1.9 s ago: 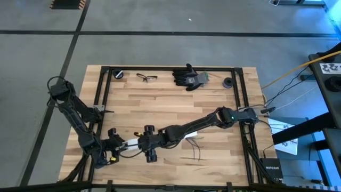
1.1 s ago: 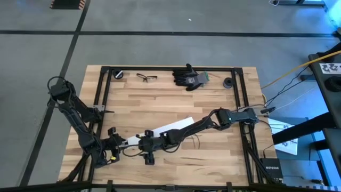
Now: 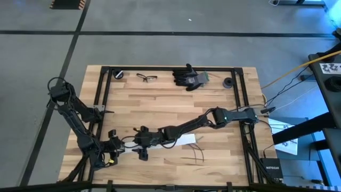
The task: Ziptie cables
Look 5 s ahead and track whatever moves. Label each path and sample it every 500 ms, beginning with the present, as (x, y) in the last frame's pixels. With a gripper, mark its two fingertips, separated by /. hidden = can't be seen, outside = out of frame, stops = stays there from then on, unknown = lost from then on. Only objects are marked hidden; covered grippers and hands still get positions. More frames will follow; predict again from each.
robot's left gripper: (127, 144)/(128, 150) (128, 142)/(129, 150) (121, 145)/(121, 155) (123, 145)/(123, 155) (124, 146)/(124, 153) (124, 147)/(124, 153) (124, 147)/(125, 153) (124, 145)/(124, 155) (123, 147)/(123, 156) (124, 147)/(124, 154) (124, 146)/(124, 154)
robot's right gripper: (132, 150)/(133, 142) (132, 152)/(133, 143) (132, 152)/(133, 144) (132, 151)/(133, 143) (137, 148)/(137, 139) (149, 153)/(149, 144) (133, 154)/(134, 147) (135, 153)/(135, 146) (136, 153)/(136, 146) (139, 151)/(139, 143) (153, 151)/(153, 144)

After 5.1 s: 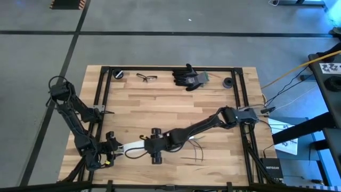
white slotted cable duct: (157, 143) (156, 144) (157, 145) (157, 144) (158, 143) (159, 142) (160, 141) (160, 140) (161, 136) (163, 132) (163, 131)
bundle of thin cables: (166, 143) (166, 145) (167, 145) (167, 144) (168, 143) (168, 143) (169, 142) (169, 141) (170, 138) (172, 133) (172, 132)
robot's left gripper: (124, 146)/(124, 154) (124, 146)/(125, 154) (124, 146)/(124, 155) (124, 146)/(124, 156) (125, 144)/(126, 152) (126, 143)/(126, 151) (128, 141)/(128, 149) (128, 141)/(129, 149) (128, 143)/(128, 151) (131, 137)/(132, 145) (131, 136)/(132, 144)
robot's right gripper: (150, 151)/(150, 144) (134, 157)/(135, 150) (136, 157)/(136, 150) (136, 157)/(136, 149) (140, 152)/(140, 144) (144, 150)/(144, 142) (148, 149)/(148, 141) (136, 150)/(137, 143) (139, 147)/(139, 139) (142, 148)/(143, 141) (147, 141)/(148, 134)

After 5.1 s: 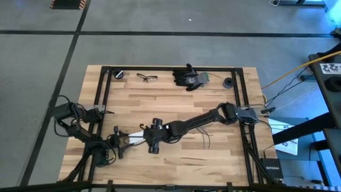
robot's left gripper: (131, 136)/(132, 144) (131, 137)/(132, 144) (131, 137)/(132, 144) (131, 137)/(132, 144) (131, 137)/(132, 145) (130, 139)/(130, 149) (125, 133)/(125, 143) (133, 117)/(135, 126) (144, 111)/(144, 111) (141, 106)/(141, 106) (139, 103)/(139, 104)
robot's right gripper: (147, 140)/(148, 133) (143, 142)/(145, 135) (140, 144)/(141, 137) (138, 146)/(139, 139) (137, 145)/(137, 138) (139, 142)/(139, 135) (150, 129)/(151, 121) (166, 123)/(167, 115) (184, 112)/(185, 109) (193, 111)/(193, 109) (201, 108)/(201, 106)

